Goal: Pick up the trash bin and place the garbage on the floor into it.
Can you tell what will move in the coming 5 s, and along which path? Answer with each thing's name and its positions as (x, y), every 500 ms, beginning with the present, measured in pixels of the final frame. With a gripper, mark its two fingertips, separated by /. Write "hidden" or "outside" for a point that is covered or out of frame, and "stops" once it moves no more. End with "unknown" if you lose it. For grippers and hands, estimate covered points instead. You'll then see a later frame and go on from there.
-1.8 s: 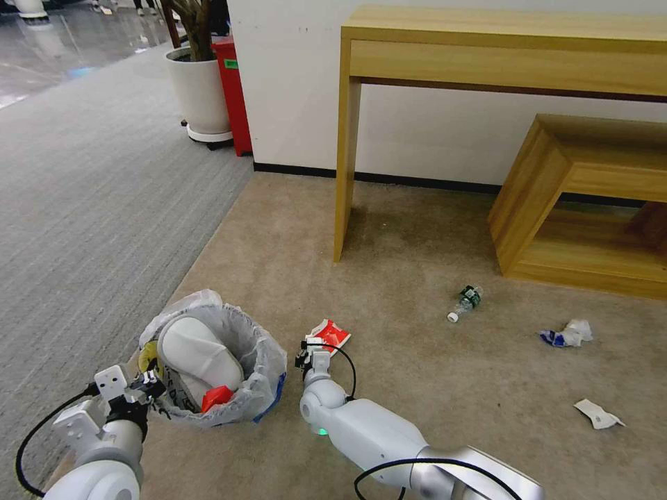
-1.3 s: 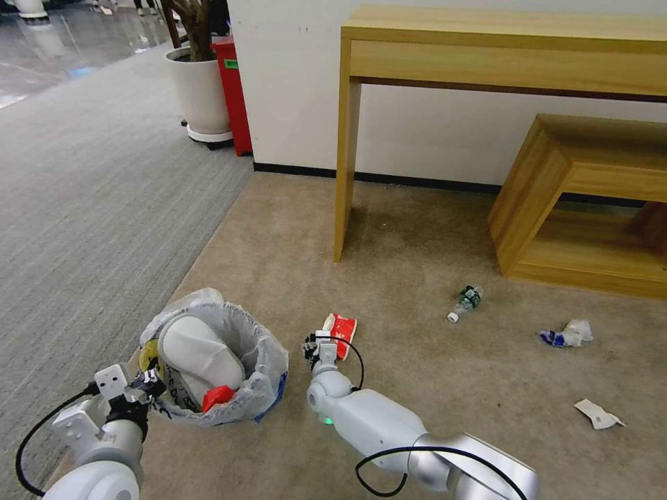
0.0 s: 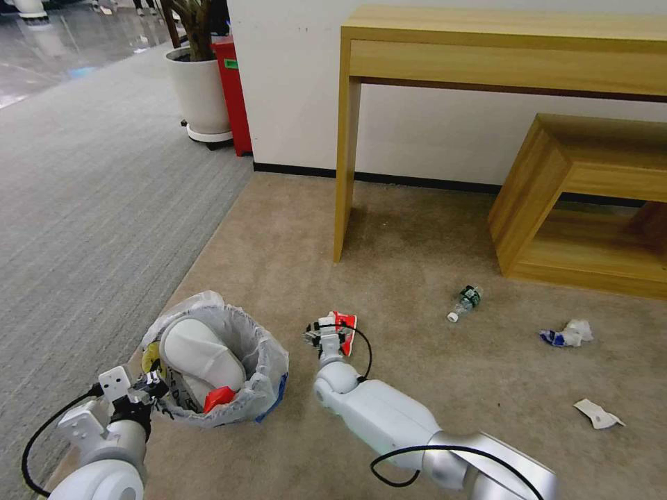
trash bin with plastic liner: (215, 360) (218, 360) (216, 358) (214, 359) (213, 360) (214, 359) (220, 354) (218, 349) stops
red and white paper cup: (340, 334) (340, 333) (343, 332) (336, 319) (330, 307) (315, 281) (287, 235) (226, 301) (225, 329) (233, 340) (237, 349)
robot's left gripper: (157, 363)/(159, 363) (161, 363)/(163, 363) (158, 362)/(159, 362) (157, 361)/(158, 360) (154, 363)/(155, 362) (158, 362)/(160, 361) (162, 353)/(164, 353) (160, 346)/(161, 346) stops
robot's right gripper: (343, 320)/(311, 324) (350, 326)/(320, 332) (346, 327)/(329, 331) (339, 333)/(338, 333) (336, 323)/(336, 323) (341, 279)/(341, 279) (297, 247)/(297, 247) (243, 312)/(243, 312) (242, 340)/(242, 340) (244, 343)/(237, 349) (260, 317)/(232, 338)

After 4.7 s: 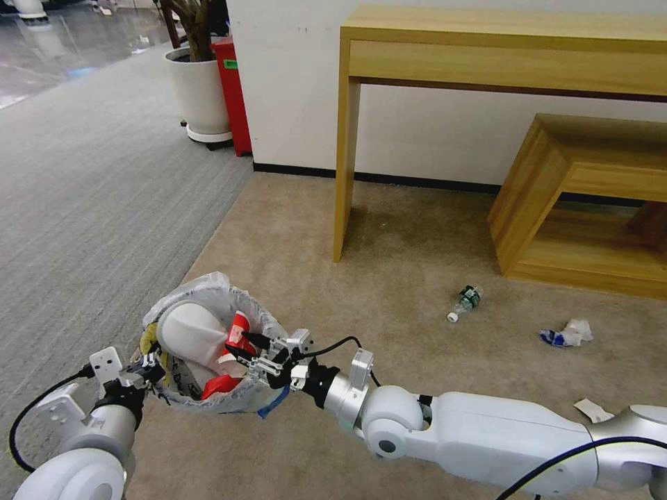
trash bin with plastic liner: (216, 345) (217, 350) (218, 354) (219, 354) (219, 353) (217, 352) (212, 354) (201, 362) (186, 364) stops
red and white paper cup: (237, 345) (236, 351) (236, 353) (236, 353) (236, 352) (235, 351) (229, 353) (218, 361) (204, 361) stops
plastic bottle with green label: (466, 302) (464, 301) (448, 297) (401, 285) (353, 280) (322, 278) (323, 279) (323, 279) (323, 280) (324, 283) (324, 293)
wooden stick: hidden hidden hidden (568, 416) (529, 391) (495, 369) (496, 370) (496, 370) (497, 370) (499, 375) (504, 392)
robot's left gripper: (158, 345)/(160, 344) (159, 350)/(160, 349) (159, 352)/(160, 352) (160, 353)/(161, 352) (160, 353)/(162, 352) (158, 352)/(159, 351) (152, 353)/(153, 352) (144, 361)/(145, 361) (126, 361)/(127, 360) stops
robot's right gripper: (246, 335)/(230, 348) (270, 305)/(236, 327) (339, 244)/(302, 251) (408, 232)/(373, 232) (423, 250)/(387, 248) (428, 257)/(392, 254) (435, 255)/(397, 253) (448, 256)/(409, 254) (457, 258)/(419, 256) (458, 262)/(419, 260) (455, 263)/(417, 262)

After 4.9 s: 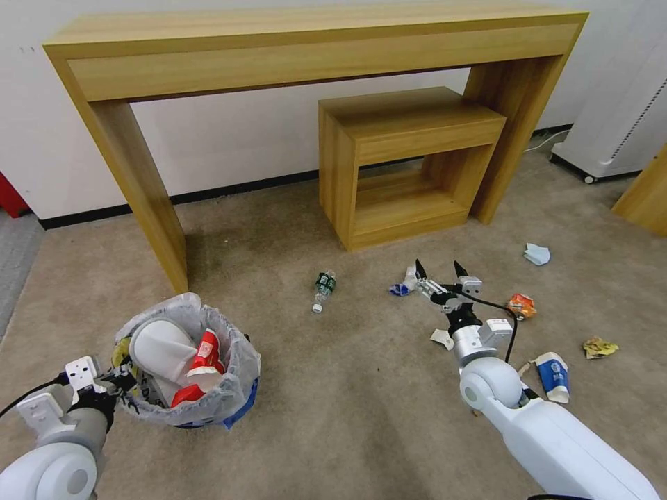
trash bin with plastic liner: (188, 362) (188, 361) (188, 360) (189, 361) (190, 361) (192, 361) (193, 360) (194, 358) (196, 356) (199, 355) (202, 353)
red and white paper cup: (206, 360) (206, 359) (207, 358) (208, 359) (209, 360) (211, 360) (211, 358) (212, 357) (215, 354) (219, 353) (222, 352)
plastic bottle with green label: (324, 291) (323, 302) (322, 318) (323, 337) stops
wooden stick: (502, 389) (509, 408) (520, 434) (535, 467) (536, 475) stops
robot's left gripper: (129, 359)/(130, 359) (128, 359)/(130, 358) (129, 359)/(131, 358) (129, 358)/(130, 358) (131, 359)/(133, 358) (132, 360)/(134, 360) (133, 359)/(134, 358) (134, 358)/(135, 358) (137, 355)/(139, 355) (141, 354)/(142, 354) (144, 354)/(145, 354)
robot's right gripper: (456, 263)/(418, 262) (453, 263)/(415, 263) (455, 263)/(416, 263) (450, 265)/(412, 265) (447, 268)/(408, 268) (423, 281)/(388, 276) (386, 317)/(353, 309) (350, 345)/(317, 341) (344, 351)/(315, 350) (330, 353)/(306, 353) (329, 353)/(308, 354)

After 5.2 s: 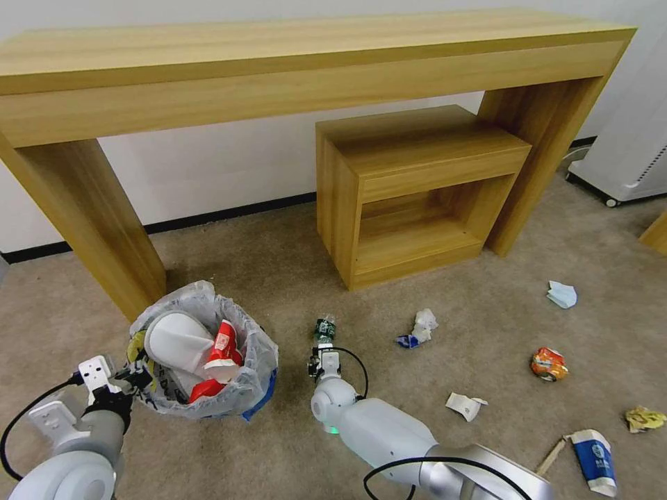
plastic bottle with green label: (324, 342) (329, 305) (334, 269) (265, 258) (214, 283) (199, 316) (201, 346) (193, 375) stops
wooden stick: (536, 475) (536, 475) (536, 475) (536, 475) (536, 475) (536, 475) (536, 475) (536, 475) (534, 474) (531, 472) (511, 455)
robot's right gripper: (330, 355)/(314, 356) (332, 357)/(322, 357) (336, 303)/(326, 303) (283, 279)/(273, 286) (240, 314)/(232, 326) (228, 323)/(214, 342) (232, 296)/(203, 328) (279, 238)/(240, 258) (363, 212)/(325, 217) (463, 225)/(424, 222) (493, 250)/(452, 246)

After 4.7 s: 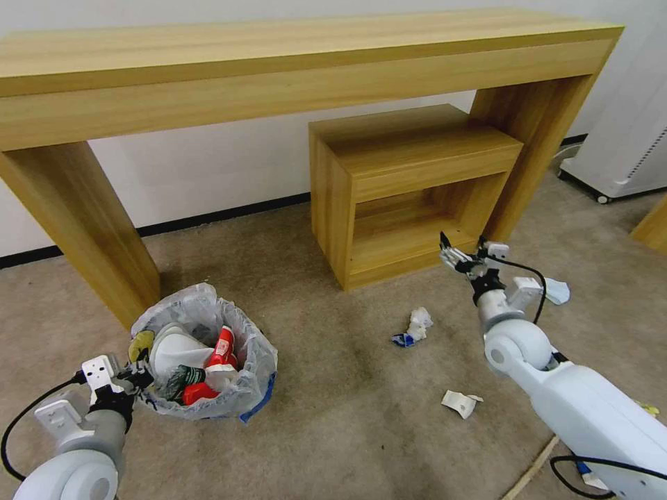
wooden stick: (529, 471) (499, 445) (490, 437) (485, 432) stops
robot's right gripper: (483, 239)/(443, 234) (495, 254)/(454, 250) (495, 257)/(453, 253) (502, 262)/(458, 259) (513, 297)/(470, 288) (522, 357)/(479, 342) (520, 402)/(478, 383) (538, 431)/(495, 411) (515, 424)/(478, 409) (512, 430)/(478, 418) (498, 425)/(483, 420)

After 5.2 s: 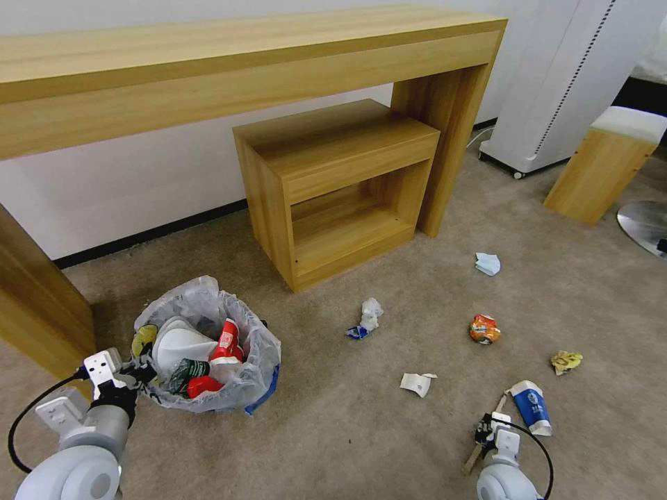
wooden stick: (486, 433) (489, 435) (489, 435) (489, 435) (489, 435) (489, 436) (490, 436) (492, 439) (488, 419) (425, 322) (348, 207)
robot's right gripper: (499, 425)/(487, 421) (493, 405)/(489, 404) (495, 404)/(486, 402) (508, 418)/(477, 411) (508, 428)/(476, 421) (506, 434)/(480, 428) (498, 434)/(485, 431) (496, 437)/(493, 436) (489, 418)/(489, 418) (440, 298)/(440, 298) (337, 208)/(337, 208)

